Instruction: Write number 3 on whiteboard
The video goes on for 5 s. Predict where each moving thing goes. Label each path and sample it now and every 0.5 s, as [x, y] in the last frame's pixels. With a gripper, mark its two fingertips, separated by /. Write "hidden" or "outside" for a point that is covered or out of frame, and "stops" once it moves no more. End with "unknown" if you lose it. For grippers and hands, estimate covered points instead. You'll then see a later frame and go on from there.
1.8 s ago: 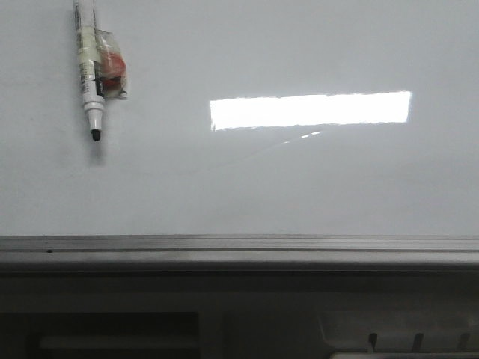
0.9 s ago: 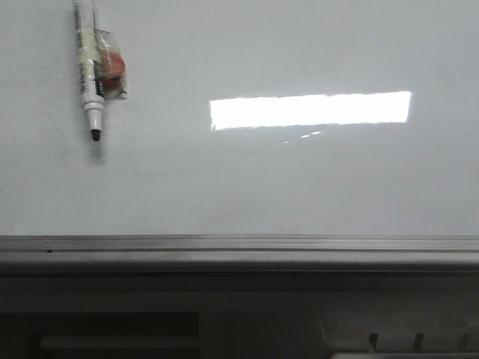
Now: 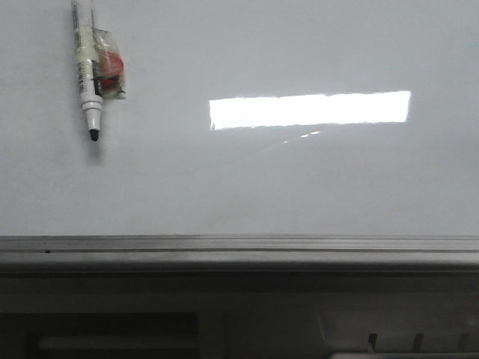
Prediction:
white marker with taped red magnet: [94, 63] [94, 63] [97, 63] [109, 70] hidden hidden hidden hidden hidden [168, 4] [182, 17]
left gripper: outside [25, 69]/[0, 93] [115, 70]/[68, 94] [124, 103]/[97, 114] outside outside outside outside outside outside outside

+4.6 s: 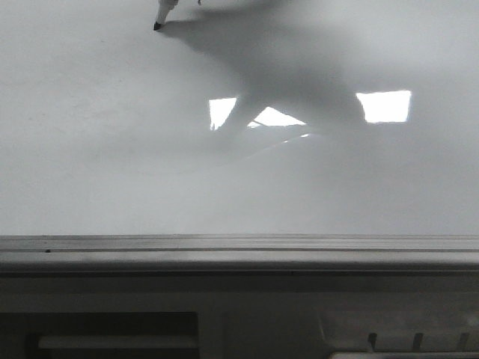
white marker with taped red magnet: [168, 4] [186, 20] [203, 35] [205, 78] [186, 108] hidden hidden hidden hidden hidden hidden
right gripper: outside outside [199, 15]/[222, 12] [191, 51]/[214, 47] [169, 75]/[195, 73] outside outside outside outside outside outside

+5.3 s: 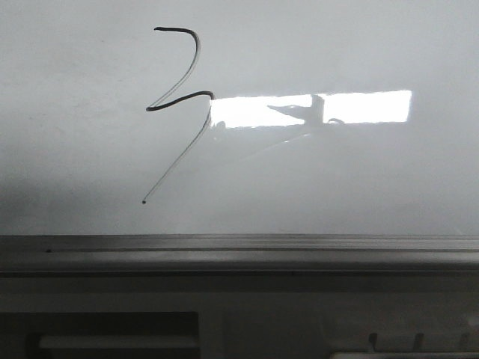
white marker with taped red magnet: hidden [36, 15] [71, 46] [89, 54] [93, 47] [98, 50] [93, 55] [91, 57] [88, 53] stops
left gripper: outside [66, 30]/[46, 45] [95, 91]/[75, 102] [110, 109]/[90, 120] [115, 97]/[96, 111] [123, 100]/[103, 114] [133, 92]/[103, 114] [154, 73]/[102, 114] outside outside outside

